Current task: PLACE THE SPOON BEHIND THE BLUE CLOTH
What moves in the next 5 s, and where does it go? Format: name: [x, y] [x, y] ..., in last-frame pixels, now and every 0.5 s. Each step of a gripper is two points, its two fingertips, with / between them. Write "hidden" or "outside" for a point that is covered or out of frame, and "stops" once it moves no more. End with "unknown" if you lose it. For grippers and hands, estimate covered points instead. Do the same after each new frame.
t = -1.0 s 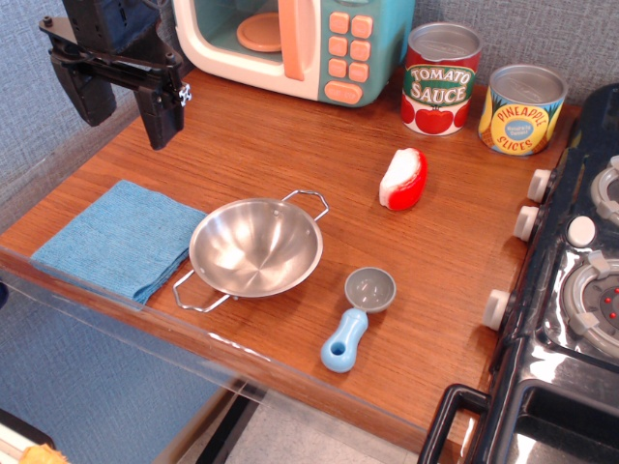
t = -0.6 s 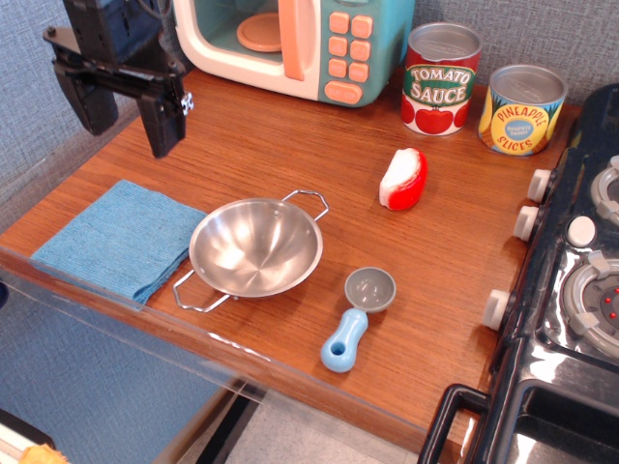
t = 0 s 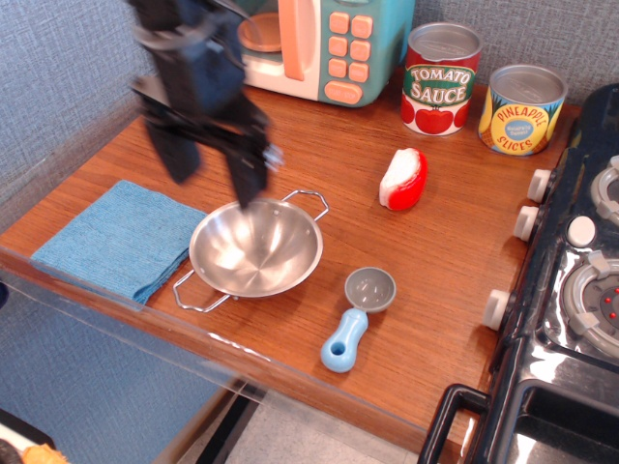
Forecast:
blue-handled grey spoon: [359, 318] [359, 318] [359, 318] [362, 319] [366, 294] [308, 108] [221, 41] [177, 94] [174, 125] stops
black robot gripper: [183, 181]/[247, 206] [243, 264]/[309, 300] [304, 347]/[370, 394] [318, 358]/[362, 385] [326, 334]/[364, 360] [271, 146]/[307, 161] [184, 77]/[214, 89] [142, 122]/[169, 135] [143, 149]/[170, 160] [138, 108]/[175, 124] [133, 68]/[180, 88]

